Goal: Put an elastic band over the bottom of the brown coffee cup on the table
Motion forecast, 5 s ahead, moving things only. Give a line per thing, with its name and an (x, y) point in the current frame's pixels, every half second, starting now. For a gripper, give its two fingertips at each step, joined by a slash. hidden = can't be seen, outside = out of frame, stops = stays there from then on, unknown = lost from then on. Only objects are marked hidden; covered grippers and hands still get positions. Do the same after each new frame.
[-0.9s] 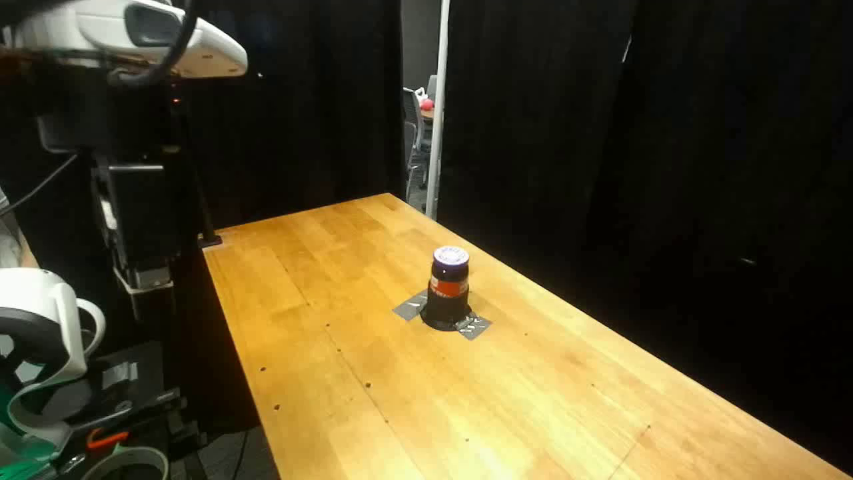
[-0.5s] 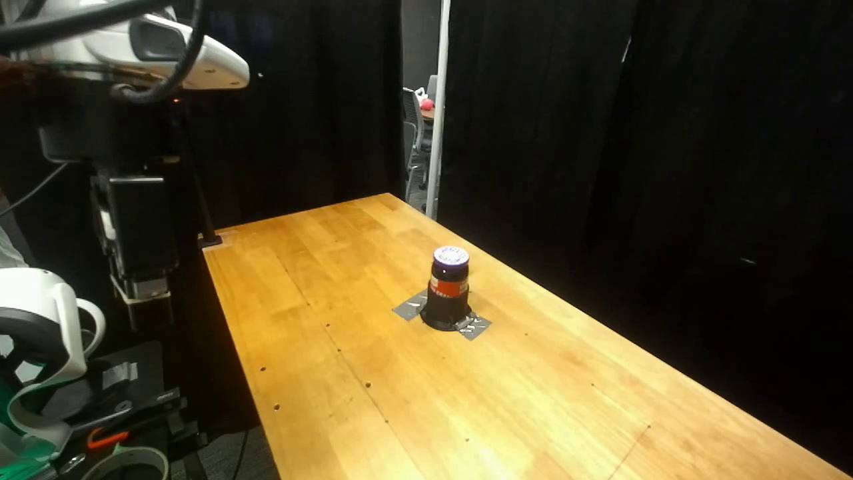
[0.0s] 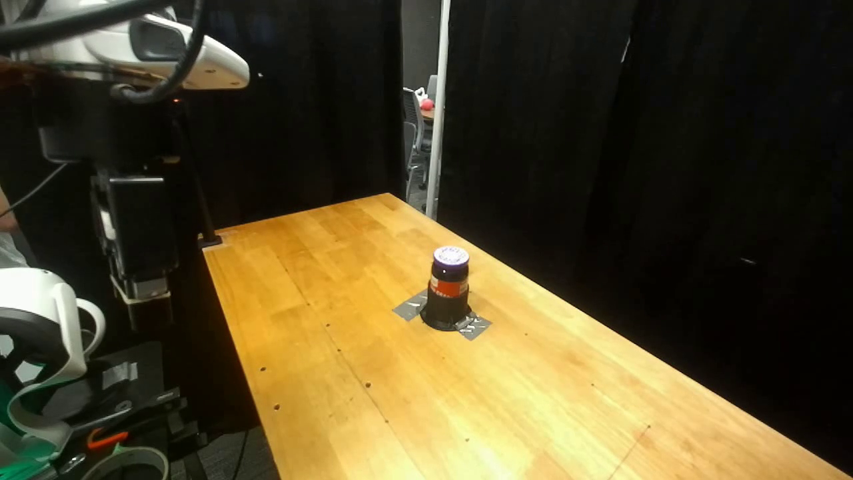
thin elastic band: (139, 291) (139, 291) (226, 263) (319, 234) (380, 233) (433, 236) (454, 243) (459, 254) (457, 262) (448, 267) (440, 270)
gripper: (151, 328)/(132, 298) (151, 328)/(132, 298) (209, 300)/(184, 273) (334, 257)/(300, 234) (405, 247)/(373, 228) (450, 253)/(418, 235) (474, 259)/(442, 241) (481, 271)/(450, 252) (471, 281)/(441, 261) (462, 287)/(431, 264) (452, 298)/(420, 274)

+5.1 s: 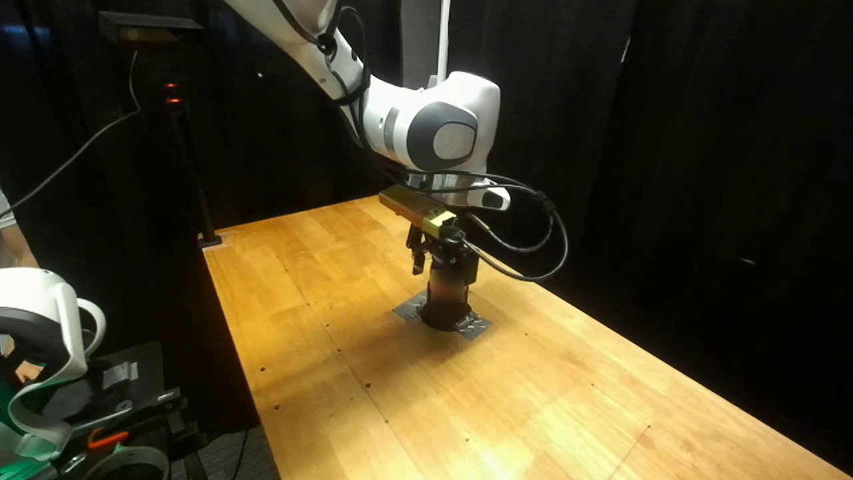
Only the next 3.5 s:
gripper: (449, 300)/(418, 275) (434, 303)/(412, 285) (425, 293)/(422, 290) (414, 288)/(410, 285) (410, 280)/(407, 277) (401, 277)/(398, 274) (399, 270)/(395, 267) (387, 277)/(380, 272)

